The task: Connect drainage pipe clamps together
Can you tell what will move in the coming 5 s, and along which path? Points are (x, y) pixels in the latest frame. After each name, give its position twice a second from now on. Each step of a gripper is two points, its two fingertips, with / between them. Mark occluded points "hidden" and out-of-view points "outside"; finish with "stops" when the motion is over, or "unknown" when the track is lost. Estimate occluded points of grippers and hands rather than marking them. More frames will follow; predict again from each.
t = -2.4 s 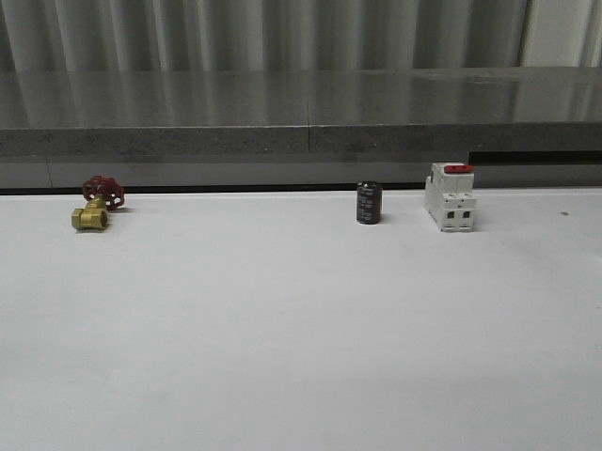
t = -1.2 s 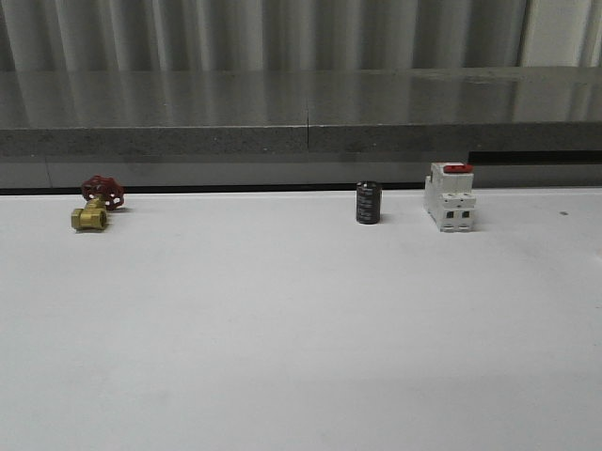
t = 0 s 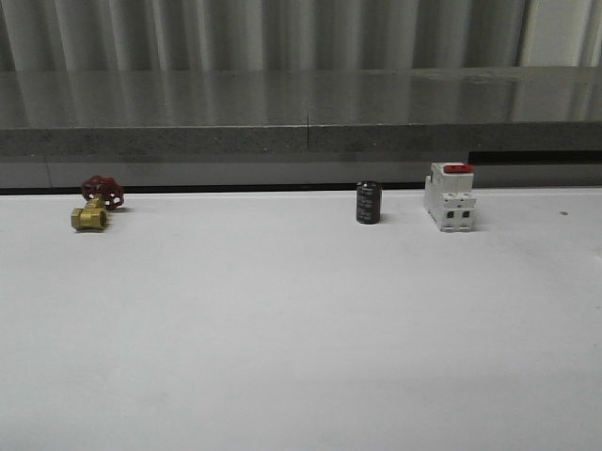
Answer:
white half-ring pipe clamp: hidden hidden hidden hidden hidden hidden (169, 189) (224, 262) (219, 278) (218, 287) (218, 288)
robot's left gripper: outside outside outside outside outside outside (78, 200)/(96, 197) (185, 278)/(203, 277) (176, 276)/(194, 274) (174, 292)/(200, 290) (167, 265)/(232, 259)

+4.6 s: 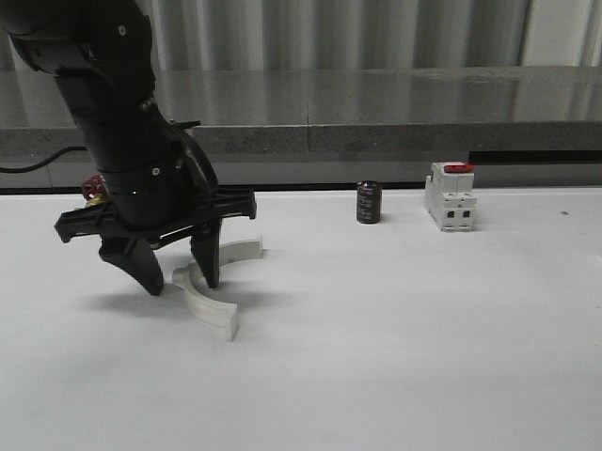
robot's left gripper: (166, 293)/(208, 289) (170, 233)/(235, 227) (34, 47)/(104, 42) outside outside outside stops

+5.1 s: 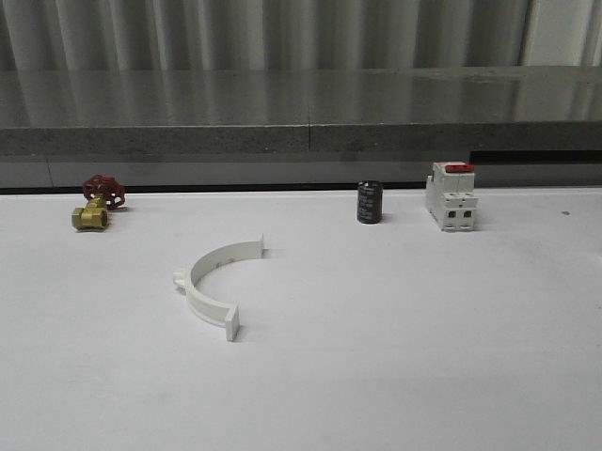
white half-ring pipe clamp: hidden hidden hidden (511, 218) (383, 238) (327, 271) (307, 276) (295, 281) (290, 281) (284, 284) (281, 287)
robot's right gripper: outside outside outside (539, 227)/(565, 231) (398, 239)/(420, 241) (343, 269)/(364, 270) (322, 277)/(342, 278) (315, 280)/(335, 282) (311, 280)/(332, 283) (306, 278)/(326, 282) (291, 276)/(335, 285)

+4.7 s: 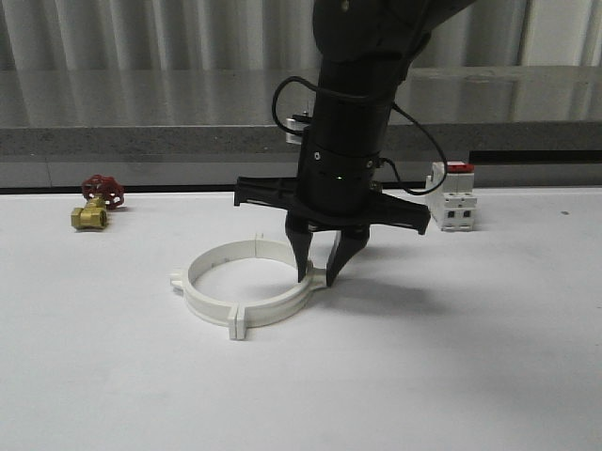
robot's right gripper: (303, 278)/(326, 283) (286, 271)/(334, 280) (349, 125)/(396, 132) outside outside outside outside outside outside outside outside

